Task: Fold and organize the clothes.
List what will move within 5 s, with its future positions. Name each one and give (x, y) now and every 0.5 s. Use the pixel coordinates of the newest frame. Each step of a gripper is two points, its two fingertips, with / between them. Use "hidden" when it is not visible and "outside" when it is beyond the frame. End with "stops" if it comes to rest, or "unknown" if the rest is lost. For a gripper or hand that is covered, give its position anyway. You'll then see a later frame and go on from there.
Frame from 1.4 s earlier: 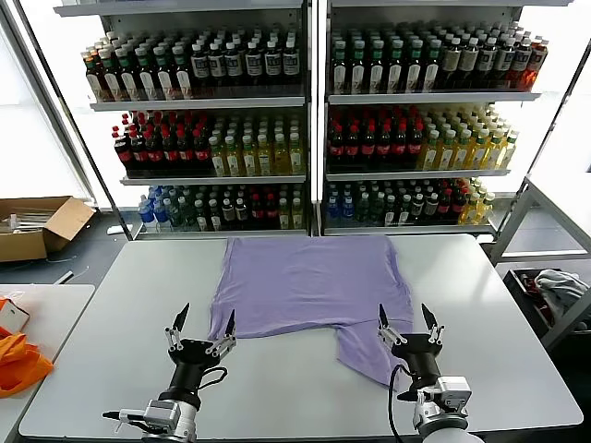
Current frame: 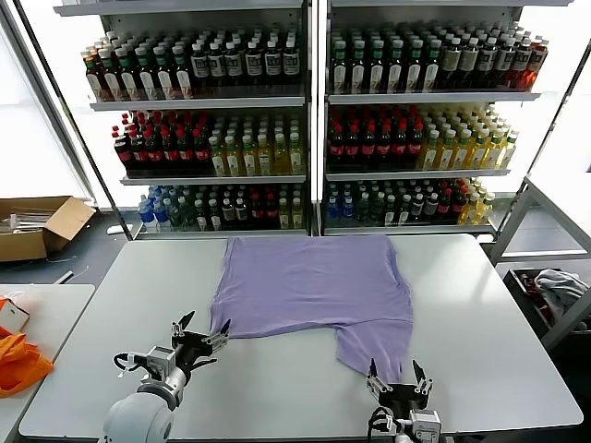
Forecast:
purple T-shirt: (319, 293) (319, 293) (319, 293) (318, 293) (317, 293) (315, 289) (312, 274) (311, 271) stops
robot's left gripper: (196, 311)/(230, 318) (199, 320)/(233, 327) (202, 328)/(235, 334) (216, 335)/(231, 338) (225, 334)/(227, 335) (224, 314)/(226, 314) (223, 283)/(224, 283) (230, 272)/(232, 272) (233, 269)/(235, 269) (217, 269)/(235, 270) (210, 277)/(242, 280)
robot's right gripper: (410, 367)/(370, 365) (407, 374)/(367, 372) (405, 377)/(369, 375) (393, 381)/(380, 380) (392, 364)/(390, 364) (396, 329)/(393, 329) (396, 281)/(393, 281) (389, 262)/(387, 262) (386, 261)/(381, 261) (397, 259)/(373, 257) (418, 283)/(383, 280)

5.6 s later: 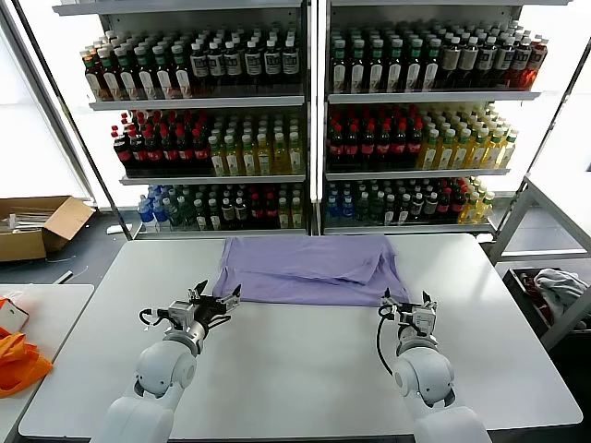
purple T-shirt: (311, 269) (311, 269) (311, 270) (311, 274) (312, 287) (319, 315) (322, 332) stops
robot's left gripper: (209, 279)/(241, 283) (209, 283)/(240, 287) (218, 291)/(232, 293) (222, 295)/(224, 295) (222, 305)/(224, 305) (225, 343)/(227, 343) (217, 374)/(219, 375) (209, 373)/(225, 376) (189, 311)/(229, 320) (209, 272)/(243, 284) (206, 275)/(237, 282)
robot's right gripper: (422, 296)/(388, 292) (413, 299)/(387, 296) (400, 304)/(394, 304) (398, 310)/(396, 309) (403, 322)/(400, 321) (411, 356)/(408, 356) (424, 382)/(410, 382) (452, 372)/(410, 368) (467, 297)/(423, 294) (412, 247)/(377, 251) (393, 243)/(362, 246)

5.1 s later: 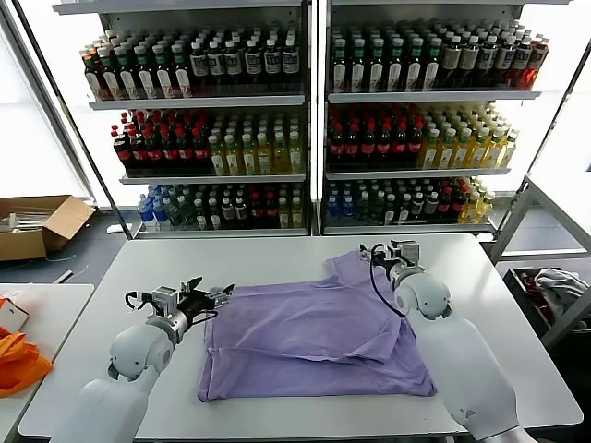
purple T-shirt: (323, 336) (323, 336) (323, 336) (321, 336) (315, 334) (312, 333) (312, 334) (310, 341) (307, 352) (311, 355) (312, 355)
robot's left gripper: (204, 276)/(235, 283) (201, 283)/(231, 287) (202, 286)/(231, 290) (216, 292)/(231, 295) (222, 293)/(224, 294) (222, 281)/(223, 281) (221, 283)/(223, 283) (224, 300)/(226, 301) (224, 314)/(226, 315) (226, 334)/(228, 335) (220, 332)/(228, 336)
robot's right gripper: (390, 244)/(360, 246) (378, 251)/(349, 252) (374, 257)/(346, 258) (368, 263)/(351, 264) (362, 267)/(360, 267) (366, 249)/(364, 249) (371, 240)/(369, 240) (381, 272)/(379, 272) (401, 307)/(399, 307) (407, 324)/(404, 324) (402, 335)/(395, 335)

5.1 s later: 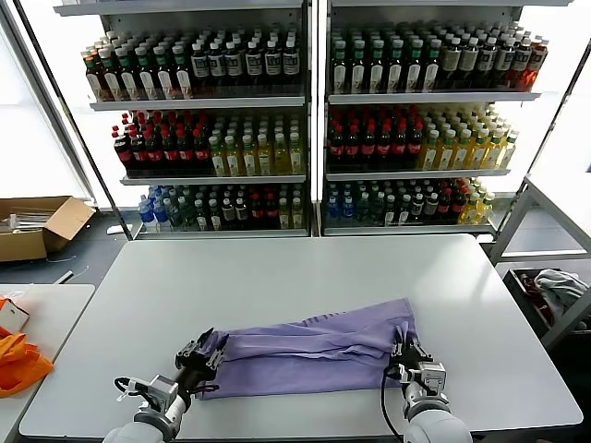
purple T-shirt: (312, 355) (312, 355) (312, 355) (312, 355) (311, 355) (247, 348) (184, 340) (204, 345) (211, 345) stops
robot's left gripper: (216, 329)/(229, 334) (196, 320)/(231, 330) (189, 339)/(227, 342) (195, 352)/(226, 352) (209, 353)/(218, 353) (169, 328)/(171, 328) (72, 295)/(75, 295) (171, 316)/(173, 317) (228, 324)/(230, 325) (249, 320)/(252, 321) (260, 318)/(280, 323)
robot's right gripper: (405, 335)/(394, 334) (425, 319)/(391, 317) (422, 304)/(383, 303) (421, 301)/(382, 300) (422, 296)/(383, 294) (419, 291)/(380, 290) (423, 292)/(383, 289) (427, 297)/(386, 294) (426, 311)/(384, 307) (425, 319)/(383, 314) (417, 317)/(376, 314)

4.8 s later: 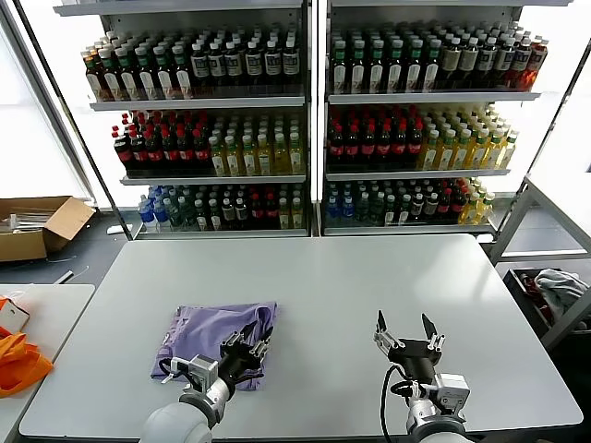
purple T-shirt: (215, 345) (215, 345) (215, 345) (215, 345) (216, 345) (214, 345) (200, 339) (170, 325) (140, 310) (229, 321) (265, 322)
robot's left gripper: (258, 322)/(270, 326) (225, 301)/(258, 305) (152, 312)/(190, 314) (151, 326)/(188, 328) (161, 335)/(194, 335) (177, 338)/(188, 338) (165, 331)/(168, 331) (66, 294)/(69, 294) (136, 285)/(140, 286) (264, 308)/(267, 309) (291, 305)/(305, 310)
robot's right gripper: (421, 318)/(379, 314) (413, 315)/(372, 312) (412, 315)/(372, 313) (413, 316)/(374, 313) (414, 317)/(374, 315) (412, 315)/(373, 313) (412, 312)/(372, 310) (407, 310)/(368, 309) (418, 318)/(379, 315) (424, 332)/(383, 328) (416, 336)/(376, 333)

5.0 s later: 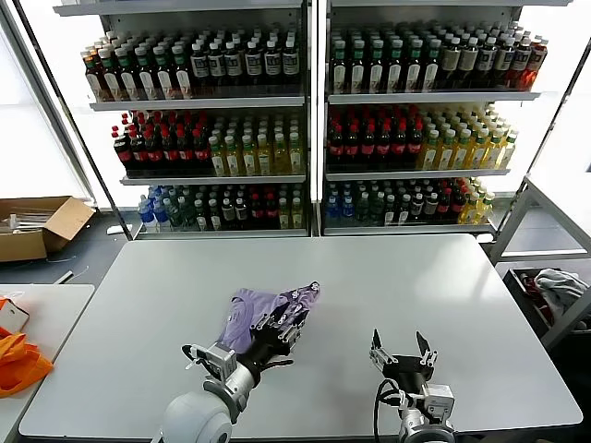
purple T-shirt: (265, 322) (279, 335) (279, 335) (280, 335) (284, 333) (325, 323) stops
robot's left gripper: (291, 305)/(305, 310) (259, 289)/(293, 295) (211, 292)/(248, 294) (199, 299)/(237, 300) (192, 300)/(230, 300) (194, 301)/(232, 300) (201, 307)/(239, 306) (205, 312)/(242, 312) (204, 314)/(242, 314) (200, 312)/(238, 311) (183, 292)/(224, 290)
robot's right gripper: (416, 336)/(376, 333) (388, 336)/(351, 330) (350, 338)/(318, 328) (332, 344)/(314, 338) (331, 338)/(329, 338) (372, 323)/(366, 322) (378, 314)/(351, 316) (378, 333)/(342, 335) (378, 343)/(342, 344) (385, 340)/(349, 342) (439, 304)/(398, 306)

